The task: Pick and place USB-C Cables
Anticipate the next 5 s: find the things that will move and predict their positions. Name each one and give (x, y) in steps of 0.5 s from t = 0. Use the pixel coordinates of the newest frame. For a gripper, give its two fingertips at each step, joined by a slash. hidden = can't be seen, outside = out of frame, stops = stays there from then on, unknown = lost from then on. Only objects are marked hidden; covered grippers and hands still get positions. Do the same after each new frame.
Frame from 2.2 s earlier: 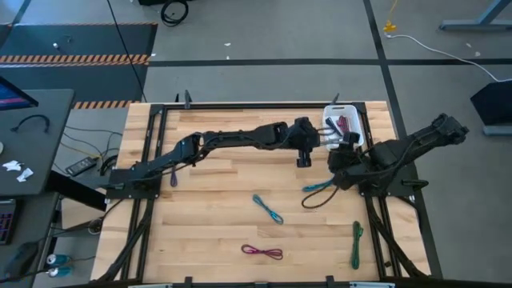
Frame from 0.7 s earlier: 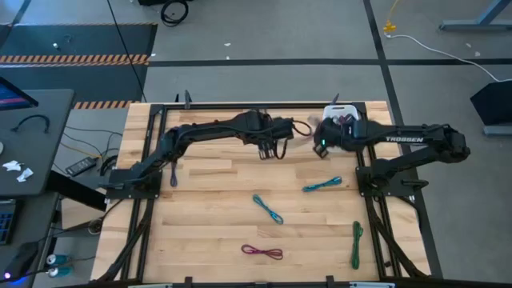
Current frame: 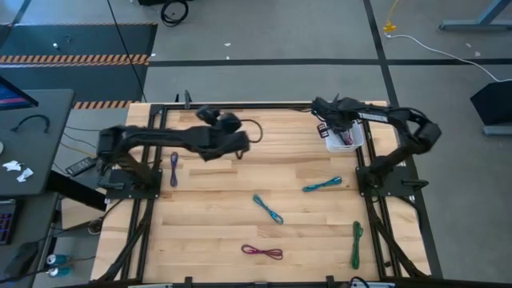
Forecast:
purple coiled cable: (174, 169) (174, 169) (174, 169) (174, 169) (174, 169) (174, 169) (174, 169) (174, 169) (174, 169) hidden (250, 164)
robot's left gripper: (220, 108)/(227, 115) (207, 114)/(216, 121) (207, 116)/(216, 122) (209, 119)/(217, 125) (214, 138)/(219, 146) (186, 161)/(193, 166) (163, 182)/(177, 190) (165, 179)/(177, 184) (171, 179)/(175, 181) (204, 170)/(204, 170) (256, 172)/(256, 173)
robot's right gripper: (339, 128)/(341, 127) (336, 131)/(342, 127) (318, 116)/(324, 111) (292, 132)/(295, 125) (274, 179)/(271, 170) (276, 190)/(272, 181) (274, 190)/(270, 179) (275, 191)/(271, 180) (275, 191)/(271, 180) (279, 180)/(277, 171) (274, 176)/(272, 161)

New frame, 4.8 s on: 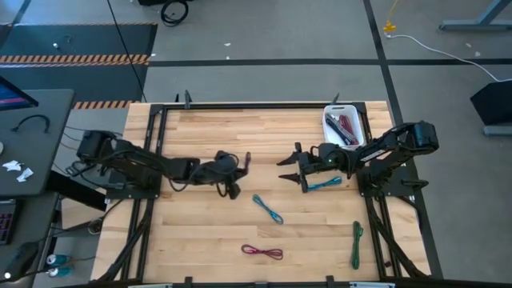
purple coiled cable: (246, 166) (254, 159) (262, 153) (270, 146) hidden hidden hidden (335, 130) stops
teal coiled cable: (268, 210) (268, 210) (268, 210) (268, 210) (268, 210) (268, 210) (268, 210) (271, 211) (278, 208) (274, 190) (276, 192)
robot's left gripper: (246, 172)/(247, 173) (259, 173)/(259, 174) (260, 174)/(260, 175) (254, 169)/(256, 174) (248, 158)/(253, 167) (248, 160)/(253, 168) (253, 177)/(255, 186) (260, 198)/(258, 207) (266, 200)/(265, 202) (264, 189)/(264, 190) (265, 192)/(265, 192)
robot's right gripper: (278, 176)/(277, 165) (269, 174)/(267, 159) (253, 177)/(251, 167) (268, 145)/(268, 144) (337, 120)/(338, 120) (330, 123)/(340, 117) (298, 181)/(295, 171) (303, 196)/(299, 186) (305, 203)/(302, 194) (299, 203)/(297, 193) (279, 200)/(279, 189)

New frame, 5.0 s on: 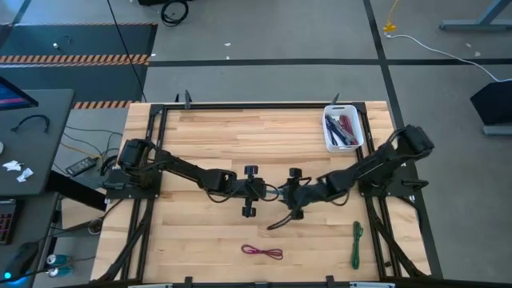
teal coiled cable: (276, 192) (304, 163) (333, 134) (340, 131) stops
magenta coiled cable: (262, 252) (262, 252) (262, 252) (262, 252) (262, 252) (262, 252) (262, 252) (264, 239) (260, 235) stops
robot's left gripper: (265, 192)/(265, 192) (263, 189)/(263, 194) (254, 171)/(257, 182) (257, 173)/(259, 181) (257, 182)/(259, 191) (255, 237)/(254, 248) (257, 246)/(256, 262) (255, 240)/(256, 243) (252, 236)/(253, 237) stops
robot's right gripper: (279, 200)/(279, 189) (287, 183)/(287, 182) (345, 141)/(346, 141) (344, 129)/(348, 128) (333, 132)/(341, 127) (299, 200)/(299, 190) (303, 237)/(301, 226) (307, 250)/(303, 240) (306, 252)/(301, 241) (292, 250)/(285, 232) (279, 243)/(275, 228)

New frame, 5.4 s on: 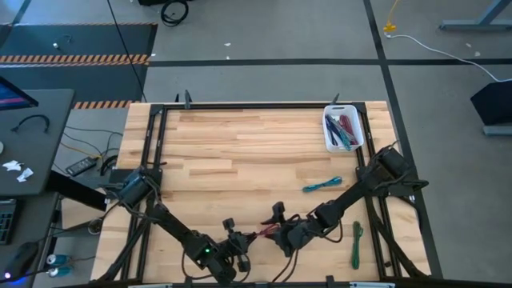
magenta coiled cable: (260, 234) (261, 229) (287, 188) (323, 146) (341, 128) stops
teal coiled cable: (322, 185) (322, 185) (322, 185) (322, 185) (322, 185) (322, 185) (322, 185) (322, 185) (322, 185) (316, 177) (305, 163)
robot's left gripper: (256, 236)/(256, 237) (256, 235)/(257, 238) (253, 238)/(257, 250) (235, 214)/(240, 220) (242, 205)/(247, 210) (224, 177)/(228, 183) (266, 154)/(268, 160) (308, 171)/(309, 176) (304, 188)/(304, 201) (309, 186)/(310, 191) (305, 177)/(305, 179)
robot's right gripper: (265, 237)/(262, 225) (268, 225)/(268, 224) (293, 190)/(293, 190) (346, 129)/(346, 129) (339, 129)/(340, 128) (324, 110)/(332, 108) (312, 144)/(316, 138) (332, 146)/(333, 140) (334, 129)/(335, 126) (315, 158)/(318, 156) (325, 175)/(327, 172)

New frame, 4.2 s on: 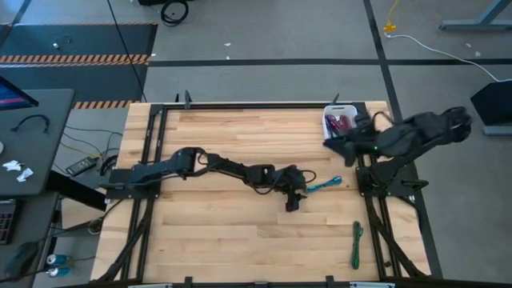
teal coiled cable: (322, 185) (312, 171) (301, 157) (283, 150) (278, 146) (296, 149) (308, 149) (329, 140) (344, 134) (345, 133) (347, 132)
robot's left gripper: (304, 188)/(305, 198) (309, 187)/(309, 190) (300, 164)/(300, 166) (261, 153)/(261, 155) (256, 145)/(256, 146) (287, 148)/(287, 149) (292, 149)/(292, 150) (272, 139)/(275, 148) (269, 149)/(271, 159) (275, 152)/(276, 160) (275, 150)/(276, 159)
robot's right gripper: (324, 144)/(327, 141) (316, 164)/(319, 162) (328, 182)/(331, 177) (297, 167)/(299, 155) (275, 165)/(276, 154) (323, 155)/(327, 147) (307, 159)/(309, 149) (335, 134)/(336, 134) (338, 125)/(347, 123) (332, 178)/(340, 177) (353, 238)/(364, 236)

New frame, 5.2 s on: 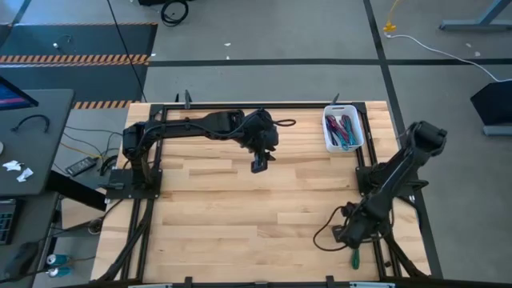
green coiled cable: (356, 245) (354, 243) hidden hidden (336, 128) stops
robot's left gripper: (275, 151)/(275, 159) (274, 157)/(273, 165) (270, 159)/(270, 167) (271, 163)/(270, 171) (270, 161)/(271, 170) (277, 139)/(280, 147) (276, 122)/(280, 128) (277, 121)/(282, 127) (272, 121)/(277, 127) (247, 115)/(249, 119) (207, 133)/(207, 134)
robot's right gripper: (353, 242)/(364, 240) (349, 235)/(352, 234) (319, 180)/(320, 180) (339, 119)/(340, 119) (334, 123)/(343, 121) (359, 149)/(355, 144) (391, 119)/(386, 115) (340, 159)/(338, 150) (322, 150)/(324, 143) stops

